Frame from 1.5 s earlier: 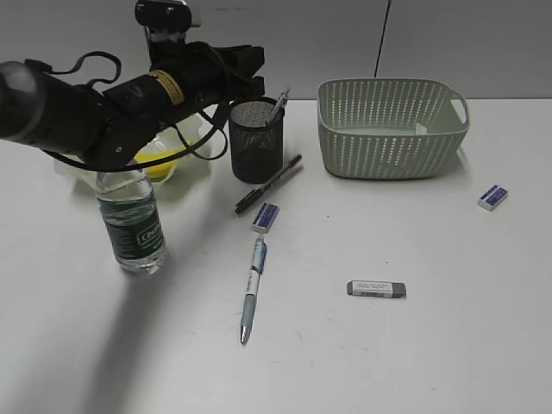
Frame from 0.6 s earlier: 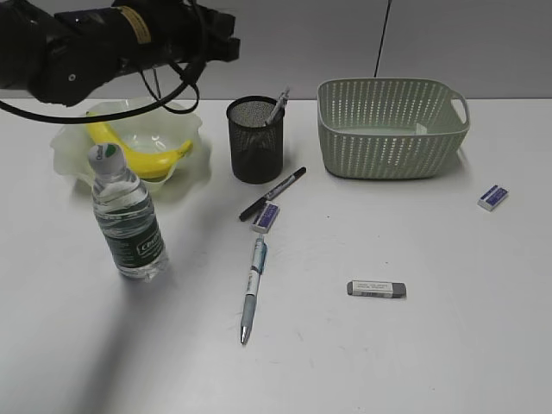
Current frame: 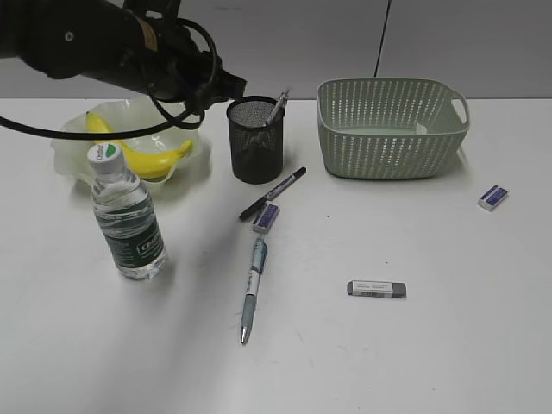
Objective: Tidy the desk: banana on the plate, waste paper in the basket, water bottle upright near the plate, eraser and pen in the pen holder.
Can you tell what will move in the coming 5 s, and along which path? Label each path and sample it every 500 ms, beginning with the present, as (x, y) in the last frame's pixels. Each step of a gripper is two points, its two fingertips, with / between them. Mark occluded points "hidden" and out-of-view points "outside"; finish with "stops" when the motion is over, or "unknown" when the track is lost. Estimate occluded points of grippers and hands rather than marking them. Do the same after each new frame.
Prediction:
robot's left gripper: (207, 89)/(226, 93) (213, 101)/(243, 104) (238, 151)/(269, 148) (230, 204)/(262, 204) (261, 178)/(293, 171) (275, 163)/(305, 154) (269, 162)/(299, 155) (257, 154)/(286, 157) (256, 140)/(284, 145) (265, 154)/(292, 160) (286, 167)/(315, 164)

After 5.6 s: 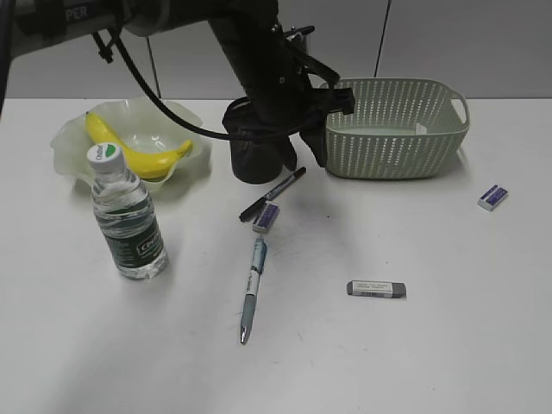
robot's left gripper: (295, 164)/(320, 160) (296, 164)/(319, 161) (297, 163)/(318, 161) (297, 163)/(318, 161) (314, 143)/(332, 139) (350, 124)/(367, 115) (356, 135)/(364, 118) (399, 116)/(398, 98) (355, 164)/(355, 148) (314, 178)/(306, 164) (311, 184)/(299, 173)

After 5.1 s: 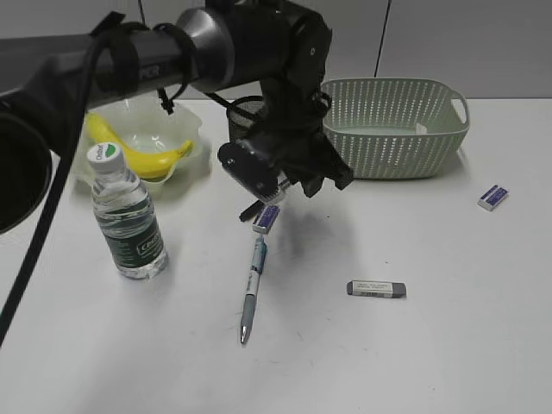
black marker pen: (273, 194) (273, 194) (273, 194) (273, 194) (273, 194) (268, 192) (255, 176) (246, 141) (250, 107) (253, 74) (253, 93)
robot's left gripper: (313, 187)/(300, 177) (276, 175)/(263, 166) (287, 187)/(274, 179) (280, 191)/(267, 183) (279, 195)/(267, 186) (277, 189)/(273, 187) (265, 172)/(261, 169) (251, 127)/(248, 123) (228, 96)/(230, 92) (242, 48)/(247, 46) (248, 60)/(252, 59)

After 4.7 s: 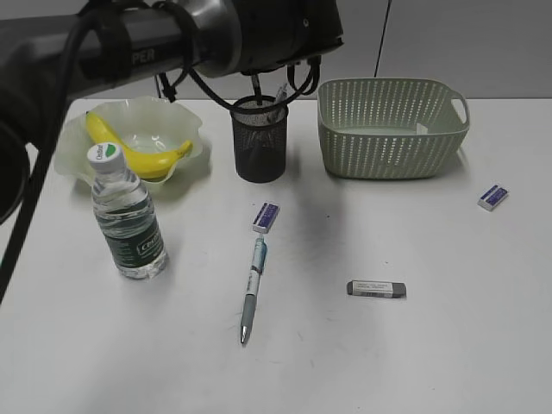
black marker pen: (255, 84) (258, 99) (272, 112) stops
robot's left gripper: (248, 53)/(253, 52) (244, 60)/(249, 59) (237, 65)/(260, 59) outside outside outside outside outside outside outside outside

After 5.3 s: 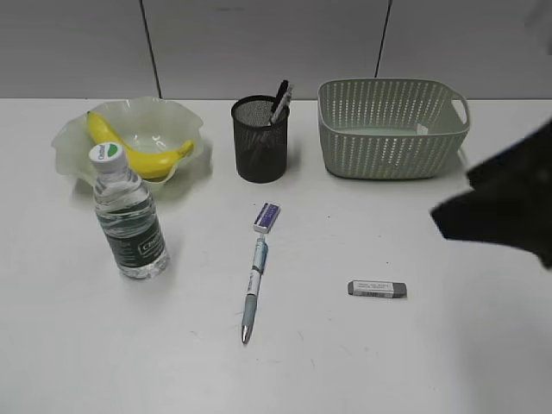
blue and grey ballpoint pen: (253, 289) (253, 289) (253, 289) (253, 290) (244, 204) (243, 155) (247, 129) (250, 103) (252, 109) (253, 116) (254, 121)
robot's right gripper: (462, 223)/(492, 188) (267, 185)/(300, 176) (234, 269)/(267, 266) (233, 300)/(258, 297) (225, 239)/(235, 237) (235, 59)/(243, 56) (242, 61)/(250, 59) (243, 95)/(255, 92) (241, 81)/(276, 76) (305, 57)/(335, 45) (482, 72)/(512, 57)

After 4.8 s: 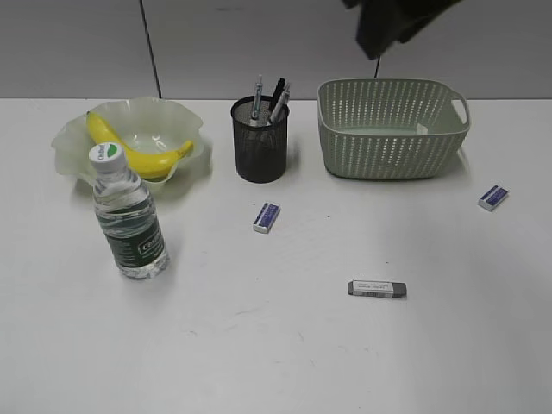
purple and white eraser: (266, 217) (266, 217) (266, 217) (266, 217) (266, 217) (266, 217) (266, 217) (265, 217) (261, 210) (284, 126) (260, 57)
robot's left gripper: outside outside outside outside (202, 116)/(225, 122) (265, 160)/(293, 169) (247, 185)/(272, 192) (254, 204)/(278, 210) (259, 207)/(271, 210) (285, 103)/(299, 106) (254, 52)/(267, 53)
robot's right gripper: (370, 41)/(399, 29) outside outside stops

